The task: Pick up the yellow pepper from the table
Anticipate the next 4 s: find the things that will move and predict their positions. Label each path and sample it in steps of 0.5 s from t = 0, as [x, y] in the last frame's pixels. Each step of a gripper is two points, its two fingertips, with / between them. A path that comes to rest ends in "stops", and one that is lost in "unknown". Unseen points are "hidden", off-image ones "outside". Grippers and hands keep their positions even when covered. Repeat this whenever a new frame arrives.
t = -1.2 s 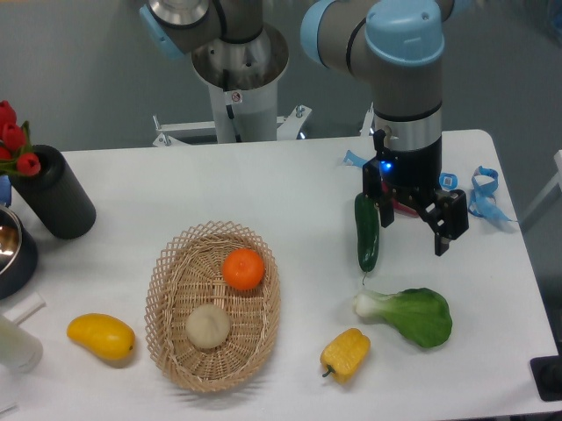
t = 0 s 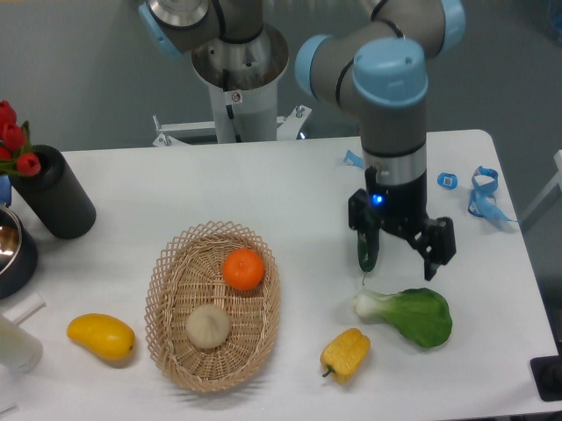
yellow bell pepper: [345, 354] [345, 354] [345, 354] [345, 354] [345, 354] [345, 354] [345, 354] [352, 361] [359, 367]
gripper: [427, 273]/[375, 250] [418, 307]/[365, 287] [413, 337]/[363, 314] [395, 348]/[349, 323] [382, 357]/[337, 331] [373, 362]/[330, 335] [370, 365]/[328, 338] [359, 362]/[343, 352] [374, 367]/[358, 361]

